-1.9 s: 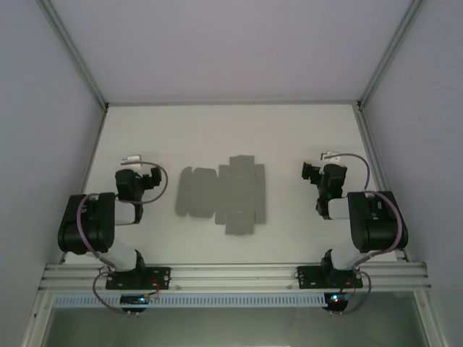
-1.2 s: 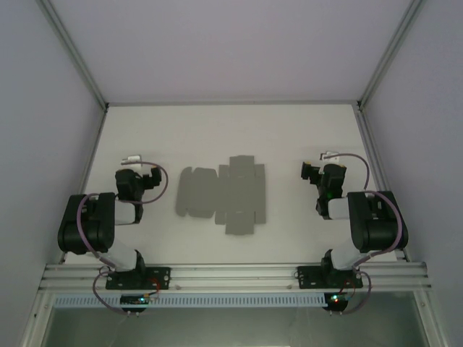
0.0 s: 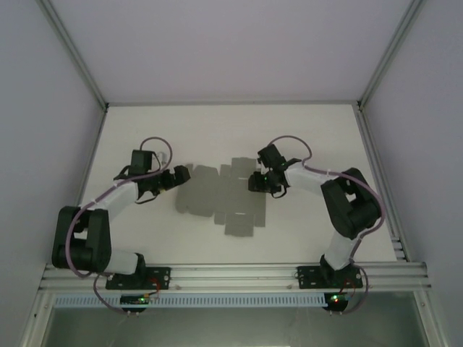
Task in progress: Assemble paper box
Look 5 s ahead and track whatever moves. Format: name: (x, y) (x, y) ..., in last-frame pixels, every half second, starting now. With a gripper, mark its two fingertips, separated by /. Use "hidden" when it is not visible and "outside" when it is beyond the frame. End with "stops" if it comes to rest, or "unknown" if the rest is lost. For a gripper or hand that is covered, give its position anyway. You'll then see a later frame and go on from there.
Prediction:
grey paper box: (223, 194) (224, 190) (224, 169) (224, 155) (229, 156) (229, 175) (230, 191) (234, 192) (231, 192) stops
robot's left gripper: (170, 182)/(189, 174) (192, 179)/(195, 178) (187, 155)/(187, 155) (183, 149)/(183, 149) (174, 153)/(179, 148) (161, 177)/(178, 165) (192, 153)/(207, 145) (217, 153)/(227, 149) (233, 157)/(235, 155) (198, 163)/(217, 155) (172, 184)/(193, 177)
robot's right gripper: (252, 187)/(261, 188) (251, 185)/(260, 185) (256, 164)/(277, 165) (264, 160)/(268, 161) (268, 165)/(269, 165) (267, 177)/(267, 177) (254, 165)/(254, 165) (254, 163)/(254, 163) (253, 163)/(253, 163) (254, 164)/(254, 164) (259, 168)/(259, 168)

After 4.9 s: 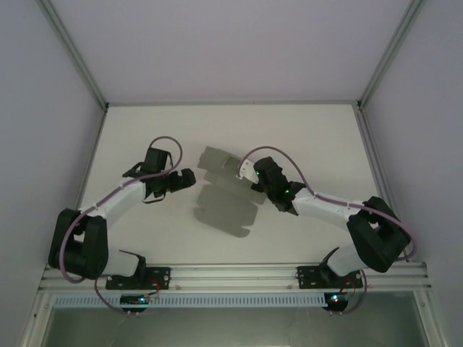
grey paper box: (230, 192) (230, 191) (228, 189) (229, 188) (231, 188) (232, 188) (234, 188) (237, 185) (240, 181) (243, 180) (244, 186)
robot's left gripper: (170, 185)/(192, 178) (189, 177)/(208, 174) (211, 172)/(220, 171) (217, 169)/(217, 169) (214, 173)/(214, 173) (217, 176)/(217, 176) (217, 177)/(217, 177) (207, 178)/(222, 177) (170, 162)/(192, 157) (171, 161)/(190, 156) (205, 170)/(216, 171)
robot's right gripper: (259, 167)/(259, 167) (259, 168)/(259, 168) (258, 167)/(258, 167) (259, 169)/(260, 169) (268, 170)/(270, 168) (271, 166)/(280, 158) (266, 171)/(269, 168) (268, 170)/(268, 170) (265, 156)/(265, 156) (257, 154)/(257, 154) (257, 158)/(257, 158)

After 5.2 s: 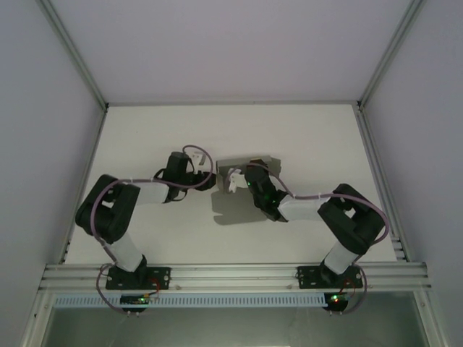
grey paper box: (244, 188) (243, 188) (242, 185) (240, 182) (236, 181) (236, 182) (235, 182) (233, 181) (232, 180) (229, 178) (227, 175)
robot's left gripper: (207, 173)/(217, 175) (207, 170)/(217, 173) (212, 169)/(221, 173) (218, 165)/(224, 167) (219, 158)/(219, 159) (217, 159)/(218, 159) (202, 162)/(216, 163) (214, 157)/(219, 158) (213, 154)/(213, 155) (208, 156)/(208, 156) (205, 159)/(205, 159)
robot's right gripper: (256, 161)/(256, 161) (254, 159)/(254, 159) (255, 158)/(255, 158) (255, 163)/(255, 163) (252, 166)/(252, 166) (250, 166)/(250, 166) (250, 165)/(250, 165) (250, 164)/(250, 164) (252, 169)/(264, 148) (262, 138)/(290, 128) (252, 157)/(277, 149)

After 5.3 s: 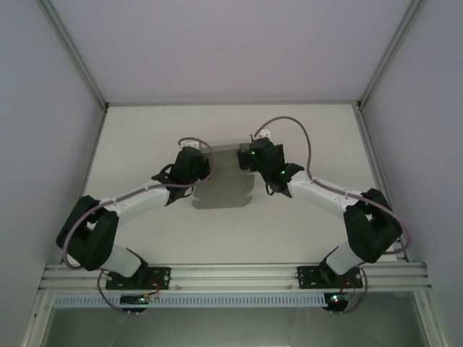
grey paper box: (226, 174) (226, 174) (222, 176) (221, 177) (220, 177) (217, 176) (215, 178) (212, 184) (208, 183) (207, 176) (209, 167)
robot's left gripper: (205, 159)/(205, 159) (204, 158)/(205, 158) (198, 158)/(199, 158) (200, 159)/(200, 159) (202, 161)/(202, 161) (196, 160)/(196, 160) (199, 161)/(199, 161) (198, 163)/(199, 163) (197, 164)/(198, 164) (189, 161)/(189, 161) (186, 151)/(187, 151)
robot's right gripper: (245, 153)/(270, 148) (255, 158)/(282, 156) (268, 177)/(294, 174) (252, 164)/(277, 160) (240, 166)/(264, 159) (273, 157)/(295, 153) (258, 158)/(268, 155) (240, 173)/(248, 168) (230, 176)/(238, 169) (234, 171)/(251, 165) (232, 163)/(246, 162)

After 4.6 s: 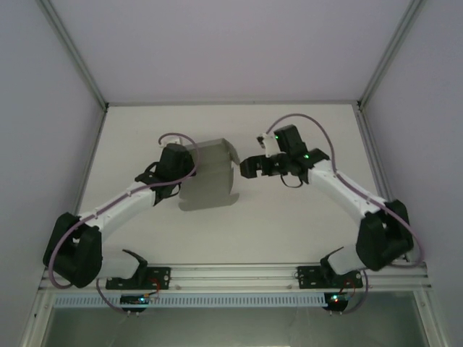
grey paper box: (208, 174) (209, 166) (209, 160) (210, 154) (211, 153) (213, 170) (214, 172) (223, 170) (231, 168) stops
robot's left gripper: (187, 157)/(187, 157) (186, 150)/(186, 150) (182, 143)/(182, 142) (181, 137)/(181, 137) (185, 140)/(185, 140) (193, 151)/(193, 151) (195, 153)/(195, 153) (198, 156)/(198, 156) (206, 155)/(207, 154) stops
robot's right gripper: (241, 170)/(260, 166) (228, 163)/(241, 163) (230, 163)/(233, 163) (231, 154)/(231, 154) (240, 154)/(248, 158) (262, 150)/(283, 149) (235, 165)/(248, 155) (238, 157)/(242, 155) (252, 149)/(253, 149) (245, 147)/(251, 146) (241, 145)/(250, 143)

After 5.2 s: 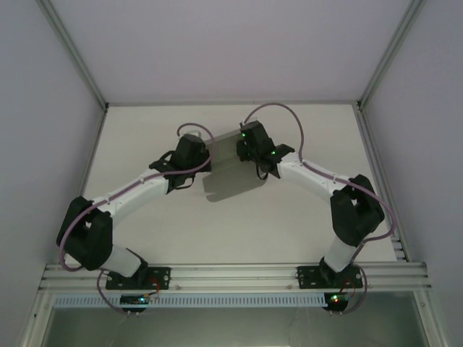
grey paper box: (231, 164) (239, 164) (233, 170) (221, 175) (218, 204) (223, 208) (228, 207) (233, 206) stops
robot's left gripper: (205, 155)/(205, 155) (211, 155)/(211, 155) (203, 156)/(203, 156) (205, 154)/(205, 154) (215, 180)/(215, 180) (227, 187)/(227, 188) (227, 183)/(230, 193) (228, 172)/(237, 195) (209, 132)/(230, 150) (141, 165)/(168, 163) (136, 174)/(163, 169)
robot's right gripper: (244, 144)/(249, 143) (255, 144)/(257, 144) (238, 148)/(262, 144) (250, 154)/(275, 146) (281, 171)/(307, 170) (290, 175)/(316, 178) (292, 178)/(317, 182) (290, 178)/(315, 181) (282, 175)/(306, 174) (238, 192)/(245, 170) (228, 189)/(229, 178)

